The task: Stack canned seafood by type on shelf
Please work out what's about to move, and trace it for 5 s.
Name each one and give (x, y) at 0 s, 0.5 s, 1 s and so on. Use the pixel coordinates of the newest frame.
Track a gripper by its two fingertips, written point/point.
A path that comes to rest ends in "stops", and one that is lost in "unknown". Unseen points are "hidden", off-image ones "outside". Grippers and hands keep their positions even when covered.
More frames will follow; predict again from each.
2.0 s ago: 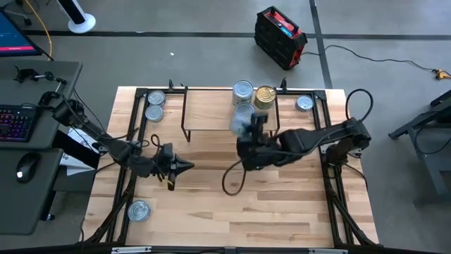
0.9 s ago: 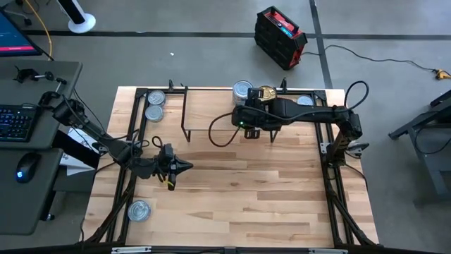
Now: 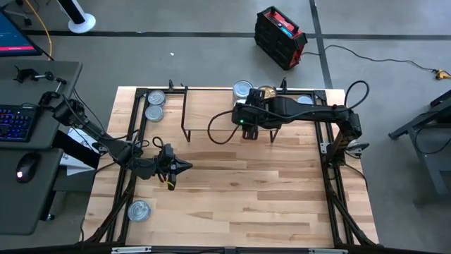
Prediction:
short blue-label can: (139, 211) (139, 211) (139, 211) hidden hidden hidden (204, 186) (204, 186) (202, 188) stops
robot's left gripper: (192, 166)/(192, 166) (191, 162)/(191, 162) (169, 200)/(169, 200) (139, 220)/(139, 220) (161, 208)/(161, 208) (214, 179)/(214, 179) (196, 195)/(196, 195) (196, 189)/(196, 189) (194, 189)/(194, 189) (196, 191)/(196, 191) (189, 187)/(189, 187)
robot's right gripper: (244, 119)/(247, 104) (239, 119)/(242, 103) (243, 163)/(245, 148) (248, 185)/(248, 184) (254, 186)/(254, 186) (253, 182)/(253, 182) (225, 193)/(225, 193) (220, 187)/(220, 187) (211, 190)/(211, 190) (208, 193)/(208, 193) (205, 184)/(205, 184)

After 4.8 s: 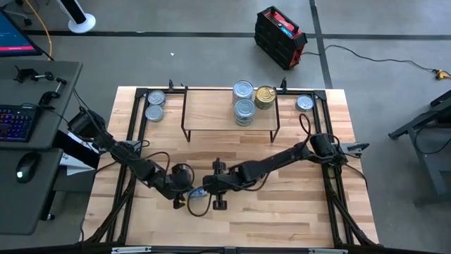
robot's left gripper: (194, 190)/(194, 190) (183, 188)/(183, 188) (179, 198)/(179, 198) (180, 197)/(180, 197) (180, 197)/(180, 197) (180, 197)/(180, 197) (179, 195)/(179, 195) (180, 195)/(180, 195) (186, 192)/(186, 192) (196, 187)/(196, 187) (193, 187)/(193, 187)
robot's right gripper: (208, 188)/(208, 188) (204, 194)/(203, 187) (206, 193)/(204, 180) (207, 196)/(202, 183) (204, 194)/(197, 182) (203, 195)/(196, 184) (211, 200)/(205, 191) (201, 198)/(200, 189) (204, 190)/(204, 183) (209, 182)/(209, 182) (209, 182)/(209, 182)

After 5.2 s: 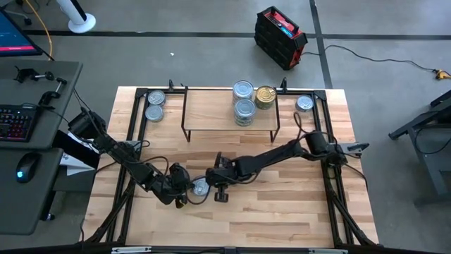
short blue-label can: (199, 187) (197, 189) (194, 193) (191, 193) (190, 195) (187, 197) (183, 200) (178, 202) (179, 203) (179, 204) (182, 202)
robot's left gripper: (193, 186)/(193, 186) (192, 188)/(192, 188) (189, 191)/(189, 191) (191, 189)/(191, 189) (184, 186)/(184, 186) (181, 193)/(181, 193) (182, 195)/(182, 195) (187, 187)/(187, 187) (167, 198)/(167, 198) (169, 222)/(169, 222) (171, 211)/(171, 211)
robot's right gripper: (214, 182)/(214, 182) (209, 186)/(209, 186) (200, 192)/(200, 192) (194, 192)/(194, 192) (196, 186)/(196, 185) (197, 194)/(193, 180) (193, 199)/(187, 185) (191, 203)/(186, 189) (190, 200)/(186, 186) (189, 199)/(185, 185) (191, 205)/(185, 191)

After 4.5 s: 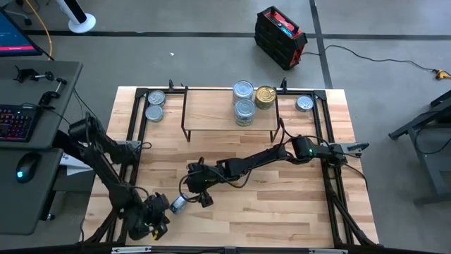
short blue-label can: (179, 204) (182, 202) (186, 200) (189, 198) (201, 150) (211, 110) (213, 111) (212, 109) (214, 110) (216, 110) (218, 110)
robot's left gripper: (169, 222)/(169, 222) (171, 211)/(171, 211) (176, 203)/(176, 203) (173, 203)/(173, 203) (174, 180)/(174, 180) (181, 176)/(181, 176) stops
robot's right gripper: (189, 199)/(185, 185) (191, 205)/(185, 191) (189, 205)/(184, 190) (195, 199)/(193, 193) (202, 151)/(202, 146) (214, 113)/(215, 108) (216, 118)/(217, 108) (214, 125)/(215, 114) (207, 126)/(212, 115) (212, 117)/(219, 108) (215, 113)/(222, 104)

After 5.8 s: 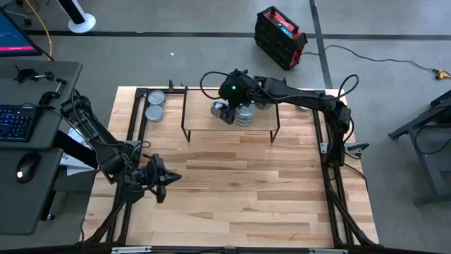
robot's left gripper: (182, 177)/(182, 177) (181, 177)/(181, 177) (181, 178)/(181, 178) (183, 173)/(183, 173) (183, 174)/(183, 174) (183, 174)/(183, 174) (182, 173)/(182, 173) (182, 173)/(182, 173) (182, 173)/(182, 173) (182, 172)/(182, 172) (183, 152)/(183, 152)
robot's right gripper: (219, 109)/(223, 100) (219, 117)/(222, 108) (215, 118)/(216, 113) (221, 120)/(221, 115) (219, 126)/(219, 117) (216, 125)/(218, 114) (254, 138)/(254, 138) (258, 126)/(258, 126) (254, 123)/(254, 123) (253, 124)/(253, 124) (257, 144)/(257, 144)

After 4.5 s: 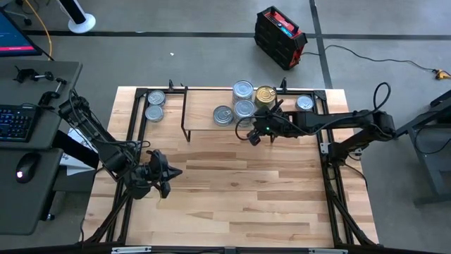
robot's left gripper: (182, 172)/(182, 172) (183, 152)/(183, 152) (158, 121)/(158, 121) (147, 115)/(147, 115) (150, 115)/(150, 115) (155, 123)/(155, 123) (158, 137)/(158, 137) (162, 127)/(162, 127) (157, 111)/(157, 111) (158, 114)/(158, 114) (163, 128)/(163, 128)
robot's right gripper: (253, 124)/(253, 124) (257, 144)/(257, 144) (261, 142)/(261, 142) (260, 142)/(260, 142) (260, 142)/(260, 142) (261, 141)/(261, 141) (260, 141)/(260, 141) (259, 142)/(259, 142) stops

